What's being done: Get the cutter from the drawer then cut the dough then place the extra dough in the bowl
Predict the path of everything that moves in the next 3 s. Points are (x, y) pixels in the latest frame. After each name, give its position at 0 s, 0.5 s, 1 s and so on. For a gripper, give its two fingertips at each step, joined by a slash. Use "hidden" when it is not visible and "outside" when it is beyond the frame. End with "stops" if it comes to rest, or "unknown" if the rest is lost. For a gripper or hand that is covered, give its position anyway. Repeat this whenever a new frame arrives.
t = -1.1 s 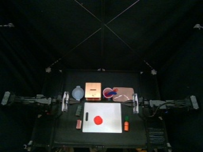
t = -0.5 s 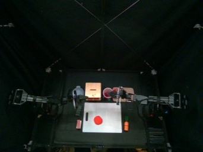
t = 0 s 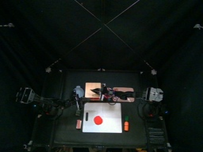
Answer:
left gripper: (90, 100)/(90, 99) (92, 101)/(92, 99) (94, 101)/(93, 99) (94, 101)/(92, 100) (94, 101)/(93, 100) (95, 102)/(94, 101) (95, 103)/(94, 102)

